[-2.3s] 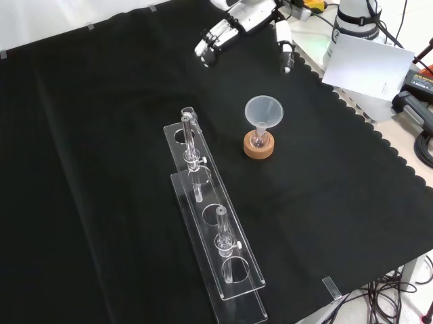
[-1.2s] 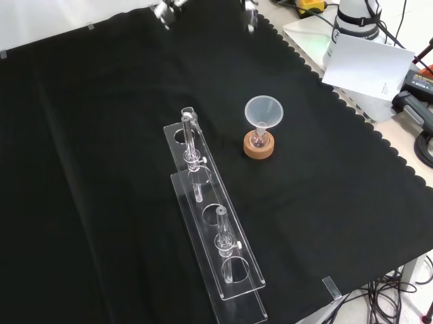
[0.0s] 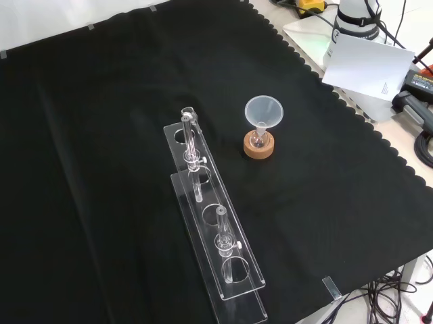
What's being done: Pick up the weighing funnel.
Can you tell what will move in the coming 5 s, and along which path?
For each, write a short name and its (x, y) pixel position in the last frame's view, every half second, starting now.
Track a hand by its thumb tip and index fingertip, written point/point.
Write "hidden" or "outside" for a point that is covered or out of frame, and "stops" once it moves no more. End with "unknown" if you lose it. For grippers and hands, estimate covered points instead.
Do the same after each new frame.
white and black robot hand: outside (225, 41)/(158, 37) (222, 54)/(155, 43) (214, 65)/(155, 52) (207, 67)/(159, 61) (205, 73)/(163, 70) (205, 81)/(168, 79) (206, 92)/(171, 90) (209, 102)/(175, 103) (210, 109)/(177, 110) (208, 112)/(176, 113)

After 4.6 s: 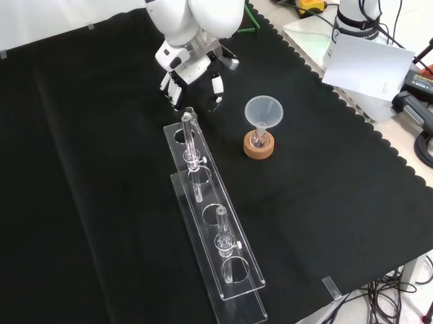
white and black robot hand: (210, 110)/(177, 111) (207, 112)/(176, 114) (205, 114)/(174, 116) (204, 115)/(175, 118) (205, 115)/(177, 119) (205, 116)/(179, 119) (205, 116)/(181, 119) (205, 116)/(183, 118) (205, 117)/(183, 118) (203, 118)/(184, 117) (201, 118)/(184, 116)

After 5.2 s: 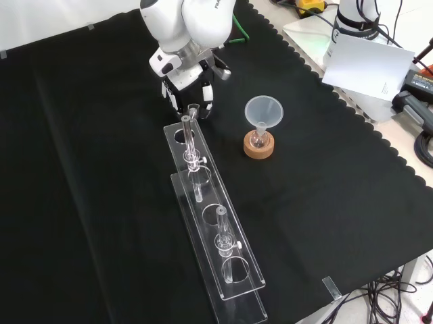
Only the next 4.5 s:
small clear glass weighing funnel: (192, 115) (192, 114) (192, 113) (191, 111) (190, 103) (190, 94) (192, 86) (196, 85) (201, 84) (204, 84)
white and black robot hand: (200, 117)/(183, 116) (200, 116)/(183, 115) (200, 115)/(183, 114) (200, 113)/(183, 112) (200, 105)/(182, 105) (201, 95)/(182, 95) (203, 87)/(183, 87) (207, 86)/(187, 86) (212, 85)/(191, 85) (216, 84)/(194, 84)

